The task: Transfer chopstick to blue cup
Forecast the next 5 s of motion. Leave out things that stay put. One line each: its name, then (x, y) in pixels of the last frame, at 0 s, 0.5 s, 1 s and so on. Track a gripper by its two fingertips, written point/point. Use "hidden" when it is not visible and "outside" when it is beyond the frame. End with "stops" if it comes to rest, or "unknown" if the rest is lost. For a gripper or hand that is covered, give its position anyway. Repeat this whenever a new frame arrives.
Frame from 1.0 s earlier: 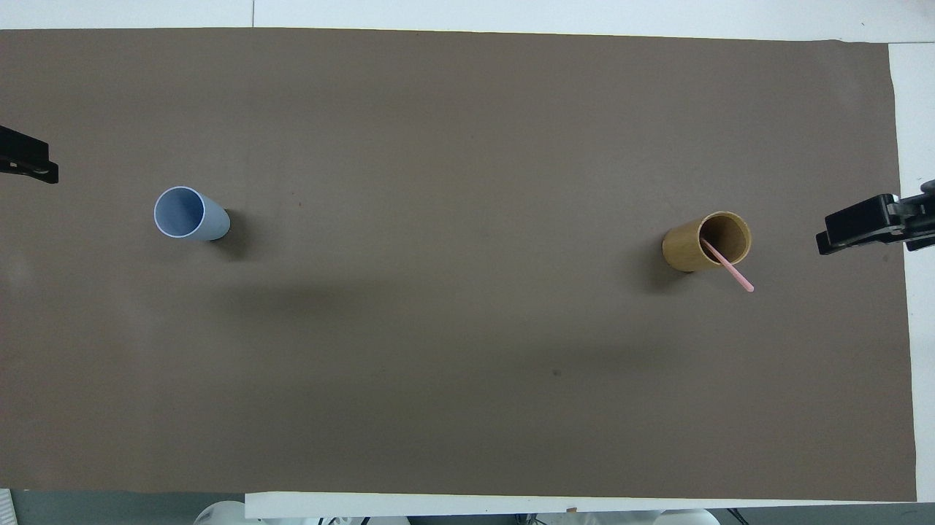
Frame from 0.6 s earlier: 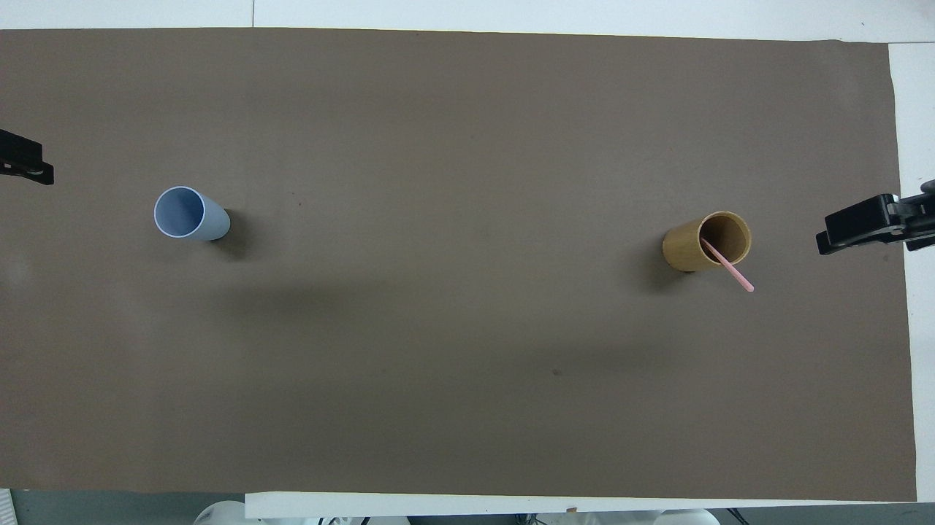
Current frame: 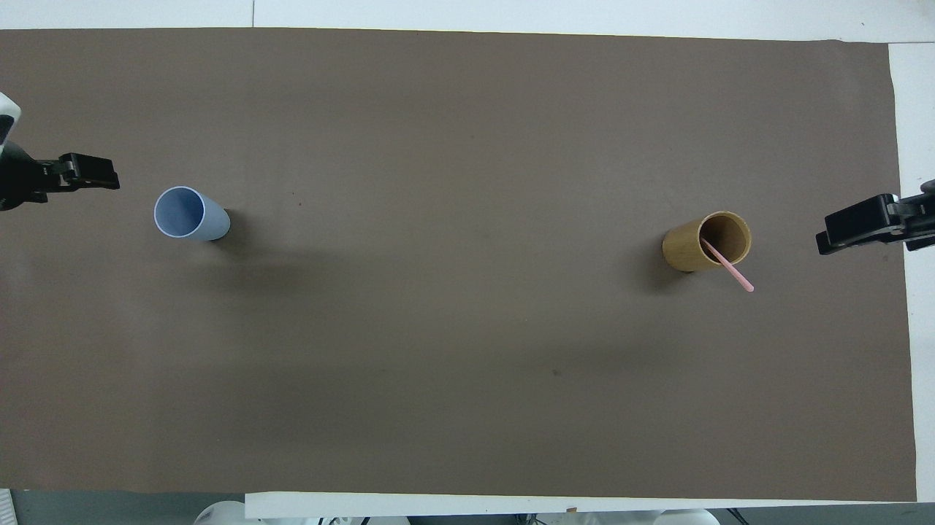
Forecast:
blue cup: (191, 214) (191, 214) (191, 214) (348, 247) (434, 276) (425, 279) stops
pink chopstick: (725, 262) (725, 262) (725, 262) (725, 262) (725, 262) (731, 262) (748, 258) (731, 252) (476, 280) (421, 299) (431, 309)
robot's left gripper: (109, 180)/(40, 193) (156, 200)/(97, 213) (175, 215)/(156, 219) (314, 226)/(311, 226) (414, 277)/(405, 280) (415, 251)/(364, 272) (251, 174)/(183, 202) (75, 163)/outside (89, 167)/(5, 178) stops
robot's right gripper: (908, 241)/(825, 244) (892, 245)/(812, 248) (812, 253)/(747, 254) (771, 279)/(719, 278) (753, 285)/(724, 284) (741, 285)/(735, 285) (783, 282)/(776, 282) (755, 280)/(748, 280) (458, 314)/(451, 312) (423, 331)/(416, 330) (430, 341)/(424, 339)

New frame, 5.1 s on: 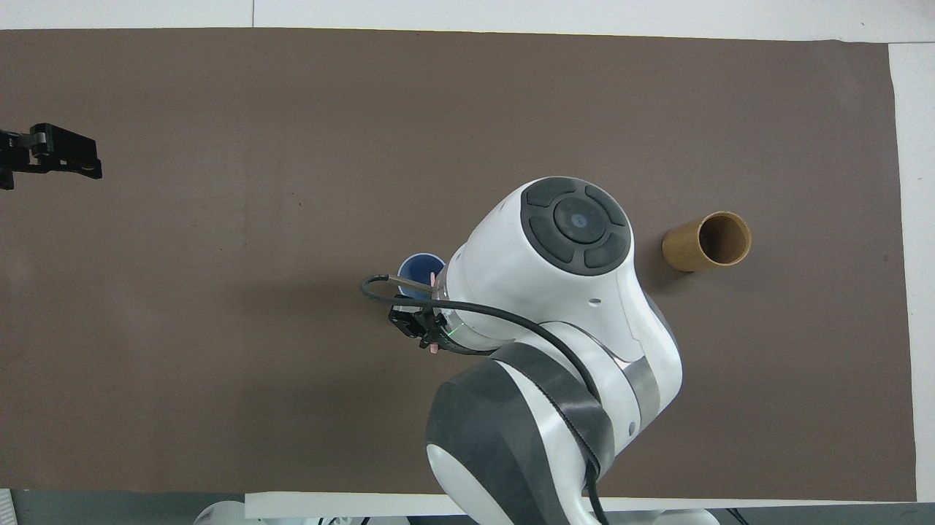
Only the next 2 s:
robot's right gripper: (433, 342)/(427, 340) (438, 333)/(424, 328) (501, 286)/(437, 259) (799, 193)/(720, 182) outside/(883, 204)

